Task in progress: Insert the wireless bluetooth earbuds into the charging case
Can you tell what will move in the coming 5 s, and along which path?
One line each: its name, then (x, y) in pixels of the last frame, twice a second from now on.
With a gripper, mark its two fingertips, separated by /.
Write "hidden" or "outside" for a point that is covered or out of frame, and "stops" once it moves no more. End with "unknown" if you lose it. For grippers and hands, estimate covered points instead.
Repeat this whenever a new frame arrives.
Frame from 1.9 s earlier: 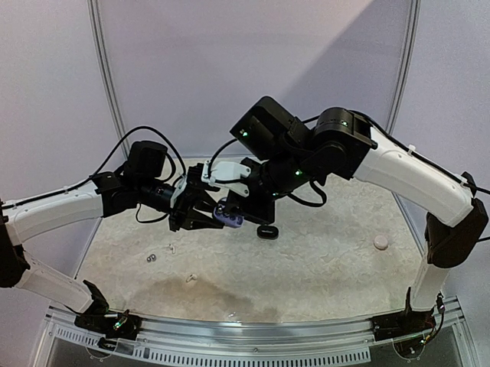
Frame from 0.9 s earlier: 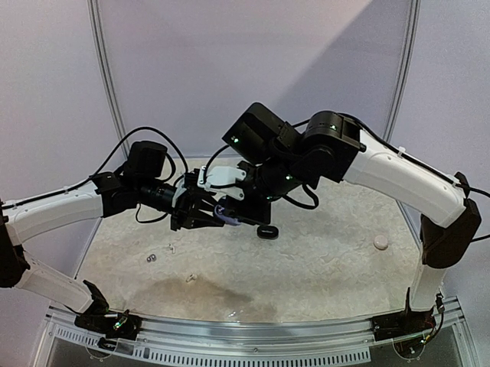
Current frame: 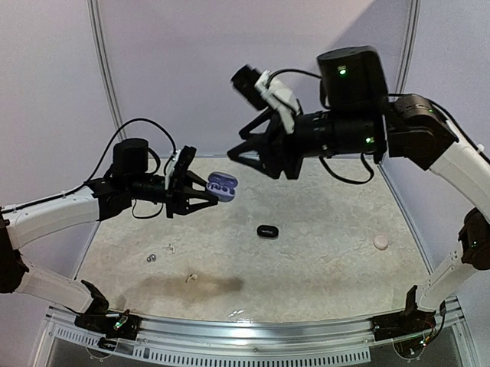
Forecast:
purple charging case: (222, 187) (179, 164) (169, 135) (172, 131) (174, 129) (175, 127) (175, 127) (175, 127) (178, 133) (193, 128) (213, 119)
shiny purple earbud: (214, 187) (173, 164) (159, 137) (162, 133) (164, 130) (165, 129) (165, 129) (165, 130) (168, 135) (183, 129) (203, 117)
robot's left gripper: (217, 192)/(216, 200) (178, 171)/(179, 178) (172, 143)/(169, 151) (175, 140)/(171, 148) (179, 138)/(175, 146) (180, 138)/(176, 146) (180, 137)/(176, 145) (181, 137)/(177, 145) (186, 133)/(178, 152) (191, 145)/(183, 171) (193, 173)/(191, 197)
robot's right gripper: (229, 155)/(241, 135) (200, 177)/(223, 157) (180, 159)/(197, 142) (180, 149)/(189, 138) (179, 150)/(186, 141) (180, 146)/(186, 138) (180, 144)/(185, 138) (181, 144)/(185, 138) (182, 150)/(187, 144) (197, 141)/(203, 135) (220, 132)/(226, 127)

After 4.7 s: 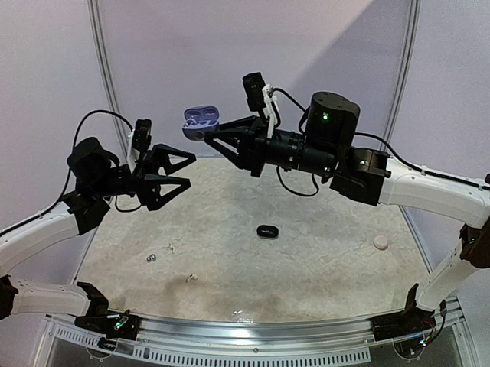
purple charging case: (201, 123) (219, 116) (224, 115) (226, 126) (229, 127) (231, 128) (232, 129) (233, 130) (234, 131) stops
shiny purple earbud: (152, 258) (152, 258) (152, 258) (152, 258) (152, 259) (152, 260) (154, 261) (157, 263) (160, 264) stops
shiny purple earbud: (191, 122) (209, 115) (214, 114) (217, 126) (220, 126) (222, 127) (223, 128) (223, 129) (225, 130) stops
robot's left gripper: (194, 157)/(189, 182) (187, 178)/(186, 202) (154, 208)/(164, 220) (138, 245)/(145, 253) (144, 247)/(150, 255) (145, 251)/(150, 258) (147, 256)/(152, 263) (151, 259)/(154, 264) (157, 263)/(157, 264) (160, 262)/(160, 262) (159, 260)/(160, 263)
robot's right gripper: (207, 137)/(212, 131) (223, 129)/(229, 123) (229, 128)/(235, 122) (233, 141)/(238, 135) (236, 142)/(242, 136) (237, 143)/(242, 136) (237, 143)/(243, 137) (237, 143)/(243, 137) (238, 144)/(244, 138) stops

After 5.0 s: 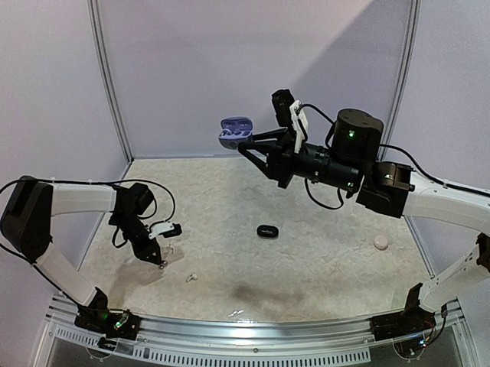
purple charging case: (236, 133) (240, 128) (242, 131) (243, 131) (242, 137) (226, 164) (205, 187) (194, 187) stops
shiny purple earbud: (163, 265) (165, 265) (166, 264) (166, 264) (166, 259) (169, 200) (178, 162) (195, 171) (199, 179) (197, 182) (197, 182)
shiny purple earbud: (227, 132) (231, 127) (233, 131) (234, 131) (233, 136) (217, 166) (198, 192) (186, 191) stops
robot's left gripper: (159, 260)/(161, 263) (161, 260)/(163, 265) (165, 265)/(166, 268) (164, 263)/(166, 267) (164, 265)/(164, 266) (166, 193)/(166, 193) (172, 162)/(172, 162) (197, 177)/(197, 178) (195, 182)/(194, 183) stops
robot's right gripper: (240, 146)/(247, 140) (245, 142)/(251, 136) (247, 145)/(253, 139) (248, 145)/(254, 139) (248, 148)/(254, 142) (243, 167)/(248, 159) (212, 200)/(215, 191) (203, 199)/(205, 189) stops

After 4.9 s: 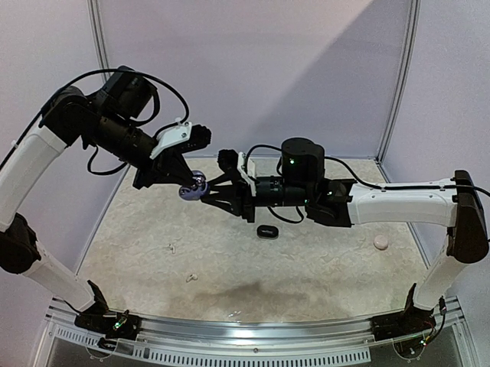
purple charging case: (193, 186) (193, 185) (194, 184) (195, 181) (196, 180) (198, 179) (200, 183) (208, 183) (260, 183) (314, 206) (306, 221)
shiny purple earbud: (185, 191) (185, 190) (186, 190) hidden (188, 184) (191, 183) hidden hidden hidden hidden hidden
robot's left gripper: (194, 183)/(193, 183) (194, 185)/(194, 185) (195, 185)/(195, 186) (196, 181)/(194, 192) (195, 171)/(192, 184) (174, 149)/(174, 160) (199, 161)/(200, 171) (192, 160)/(194, 173) (164, 180)/(179, 200) (159, 196)/(177, 209) (151, 199)/(170, 209)
robot's right gripper: (202, 199)/(204, 188) (202, 198)/(204, 187) (202, 198)/(204, 187) (202, 195)/(204, 185) (202, 193)/(205, 182) (208, 193)/(211, 182) (208, 193)/(211, 182) (214, 191)/(218, 181) (275, 179)/(282, 177) (317, 207)/(322, 212) (304, 218)/(309, 223)

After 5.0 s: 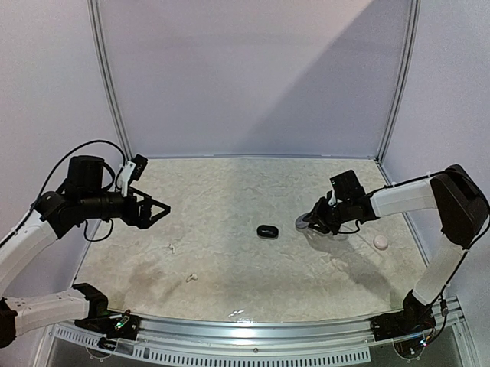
round pink charging case: (381, 242) (381, 242) (381, 242) (381, 242) (381, 242) (383, 247) (386, 252) (388, 256) (390, 257) (390, 254) (387, 251)
robot's right gripper: (305, 219)/(309, 224) (312, 222)/(324, 232) (355, 206)/(378, 217) (377, 229)/(400, 243) (376, 231)/(396, 246) (380, 241)/(391, 257) (387, 243)/(393, 258) (383, 249)/(387, 263) (390, 212)/(402, 230) (393, 239)/(397, 258) (389, 243)/(394, 261)

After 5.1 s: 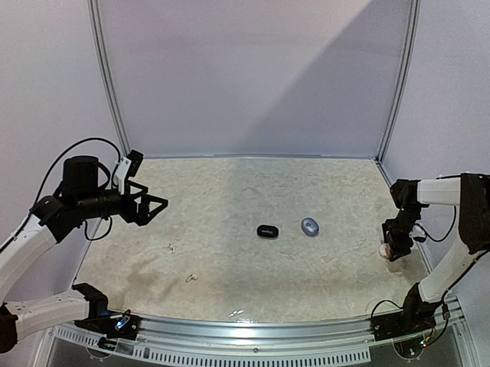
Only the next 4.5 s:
round pink charging case: (386, 251) (386, 251) (386, 250) (384, 249) (378, 243) (366, 233) (352, 221) (345, 219) stops
robot's right gripper: (387, 241)/(393, 259) (386, 242)/(392, 259) (385, 241)/(392, 258) (382, 240)/(389, 255) (380, 239)/(385, 251) (368, 229)/(375, 241) (352, 215)/(359, 226) (343, 215)/(351, 226) stops

